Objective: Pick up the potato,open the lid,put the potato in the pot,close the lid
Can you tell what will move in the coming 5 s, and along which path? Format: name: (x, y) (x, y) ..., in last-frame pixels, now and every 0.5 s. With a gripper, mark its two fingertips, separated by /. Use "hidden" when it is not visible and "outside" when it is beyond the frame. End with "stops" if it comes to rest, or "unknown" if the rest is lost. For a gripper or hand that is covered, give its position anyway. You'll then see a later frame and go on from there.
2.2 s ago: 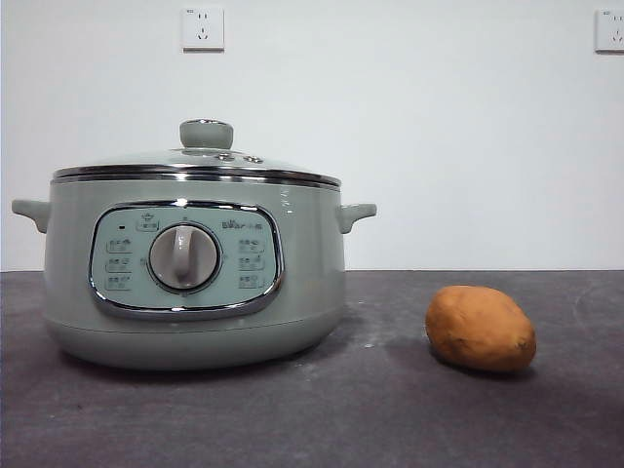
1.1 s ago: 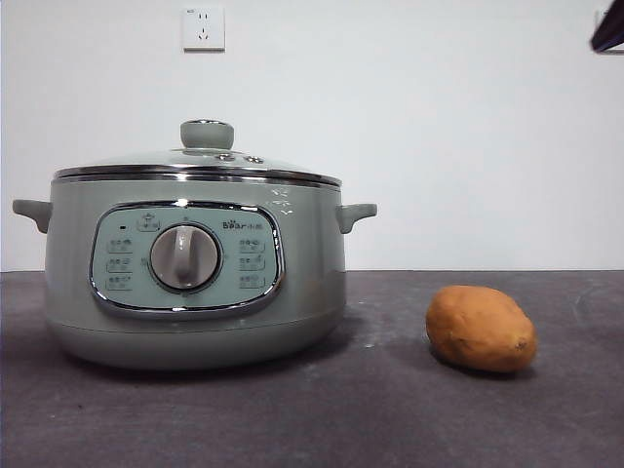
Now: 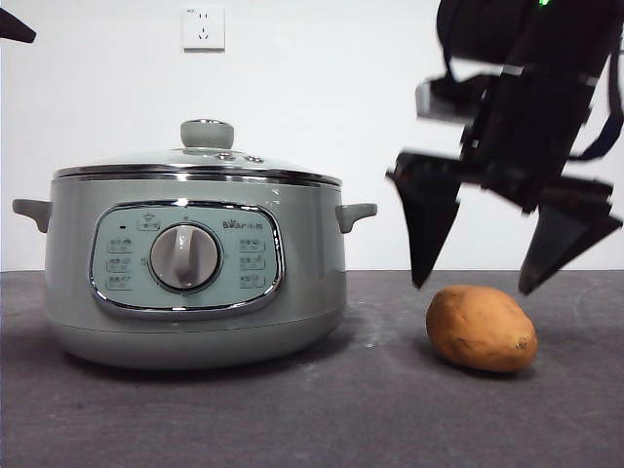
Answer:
orange-brown potato: (481, 329) (481, 328) (528, 178) (545, 138) (553, 137) (489, 92) (315, 77) (228, 190) hidden hidden hidden
glass pot lid with knob: (197, 162) (197, 162) (197, 162) (197, 162) (197, 162) (175, 73) hidden hidden hidden hidden (119, 52)
left gripper: (34, 38)/(78, 0) (34, 38)/(78, 0) (94, 43)/(140, 5) (144, 90)/(192, 68) (187, 147)/(238, 145) (156, 39)/(213, 41) outside outside outside outside outside
right gripper: (418, 287)/(524, 292) (430, 329)/(510, 321) (472, 176)/(565, 170) (487, 136)/(584, 130) (494, 135)/(592, 128) (437, 82)/(530, 89) (272, 65)/(348, 83) (188, 198)/(254, 202) (183, 228)/(255, 234) (184, 168)/(261, 176) outside

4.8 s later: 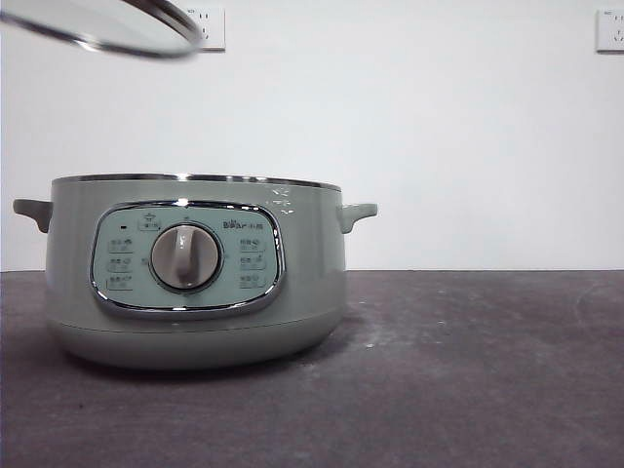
glass pot lid with knob: (73, 5) (174, 109) (201, 146) (200, 158) stops
left gripper: outside (170, 77)/(222, 82) (191, 120)/(246, 123) (191, 140)/(243, 141) (188, 147)/(241, 148) (182, 146)/(243, 146) (171, 66)/(239, 48) outside outside (48, 44)/(51, 35) (32, 70)/(37, 58)
right gripper: outside outside outside outside outside outside outside outside outside (514, 31)/(520, 41) (536, 94)/(545, 107)

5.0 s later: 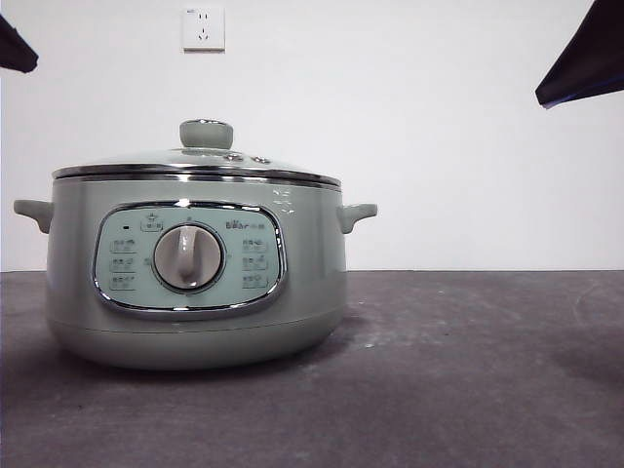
left gripper: (33, 70)/(38, 58) (16, 70)/(20, 58) outside outside outside outside outside outside outside outside outside

